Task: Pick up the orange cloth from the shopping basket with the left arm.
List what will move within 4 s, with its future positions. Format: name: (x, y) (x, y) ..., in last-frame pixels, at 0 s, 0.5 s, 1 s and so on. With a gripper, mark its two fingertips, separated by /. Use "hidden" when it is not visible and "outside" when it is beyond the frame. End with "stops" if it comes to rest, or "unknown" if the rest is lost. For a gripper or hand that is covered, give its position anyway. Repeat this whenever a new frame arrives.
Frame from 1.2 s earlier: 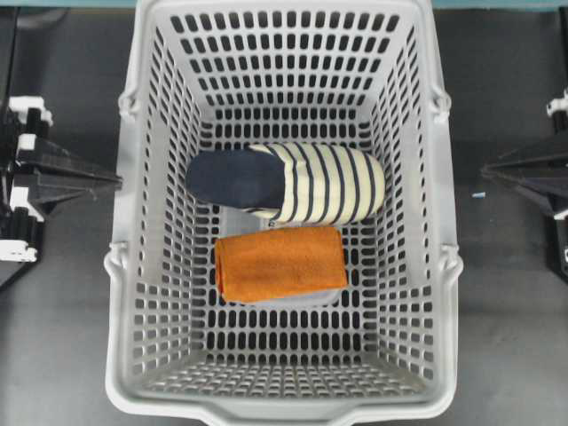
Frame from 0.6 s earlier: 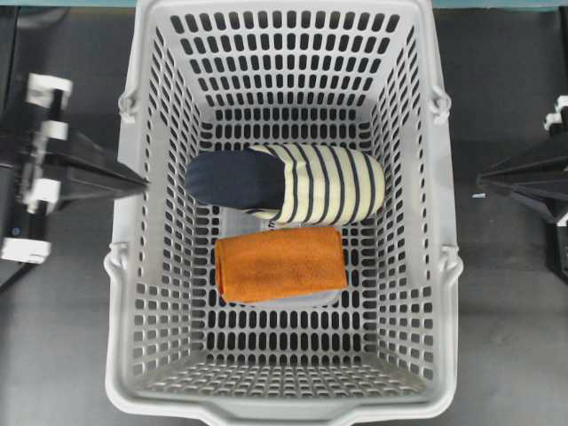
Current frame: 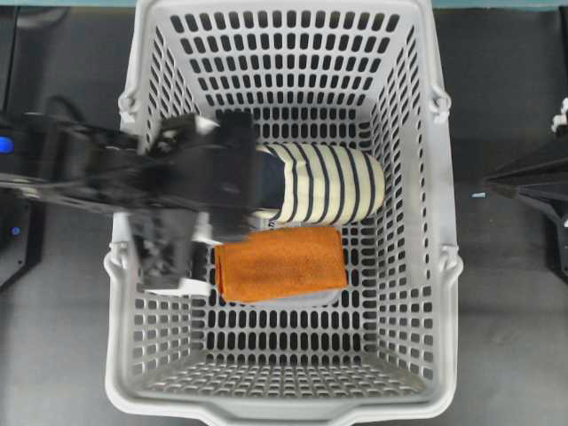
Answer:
orange cloth: (280, 264) (280, 264) (279, 264) (273, 263) (277, 225) (291, 213) (299, 214) (287, 204) (278, 200)
robot's left gripper: (259, 222)/(258, 229) (311, 222)/(307, 284) (292, 233)/(294, 296) (283, 253)/(283, 269) (301, 206)/(301, 226) (326, 188)/(325, 210) (330, 188)/(329, 211) (319, 187)/(318, 208) (307, 180)/(306, 202)
robot's right gripper: (508, 190)/(506, 178) (510, 190)/(509, 177) (511, 189)/(509, 177) (511, 190)/(509, 177) (515, 188)/(513, 176) (516, 188)/(514, 176) (519, 188)/(517, 175) stops

